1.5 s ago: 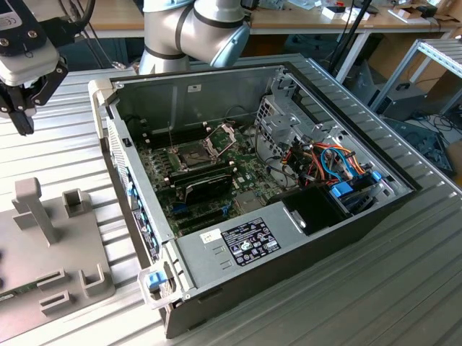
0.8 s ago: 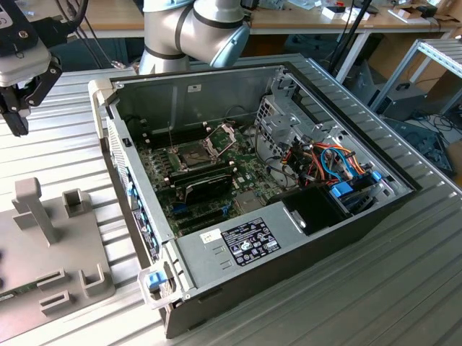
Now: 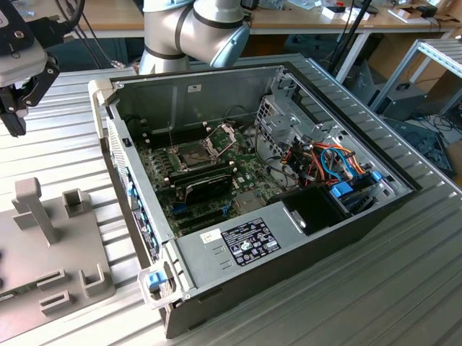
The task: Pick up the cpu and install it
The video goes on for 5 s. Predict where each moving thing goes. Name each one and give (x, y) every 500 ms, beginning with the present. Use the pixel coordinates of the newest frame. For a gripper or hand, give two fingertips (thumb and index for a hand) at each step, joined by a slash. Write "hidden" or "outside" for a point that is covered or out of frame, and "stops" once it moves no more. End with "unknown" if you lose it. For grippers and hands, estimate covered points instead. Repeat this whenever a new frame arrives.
gripper: (23, 135)/(22, 135) (20, 135)/(19, 135) (17, 136)/(17, 136) (16, 136)/(15, 136) (15, 136)/(15, 136) (14, 136)/(13, 136) (9, 137)/(8, 137) (2, 139)/(2, 139) outside outside outside

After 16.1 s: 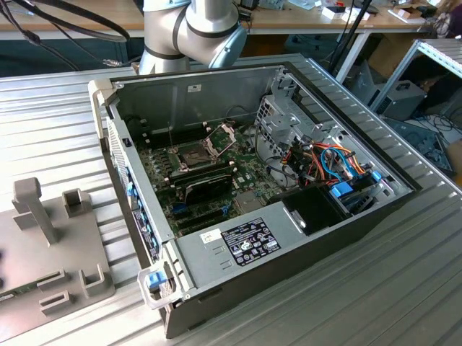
gloved hand on the left: outside outside outside outside outside outside outside (383, 69)/(378, 71) (382, 73)/(377, 75) (382, 78)/(377, 80) (382, 81)/(376, 84)
gloved hand on the right: outside outside outside (435, 65)/(432, 69) (434, 66)/(430, 71) (433, 67)/(429, 72) (432, 68)/(428, 73) (431, 69)/(428, 73) (426, 71)/(423, 76) (419, 74)/(416, 80) (414, 77)/(412, 82)

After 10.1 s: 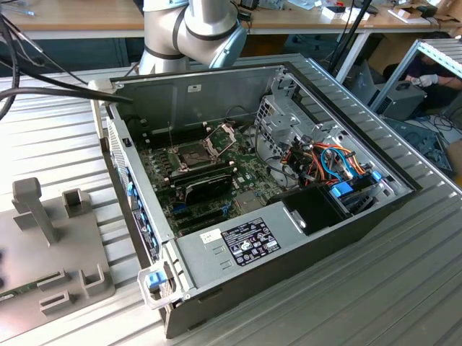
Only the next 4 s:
gloved hand on the left: outside outside outside outside (410, 81)/(406, 82) outside outside (414, 79)/(411, 81) (417, 76)/(417, 80)

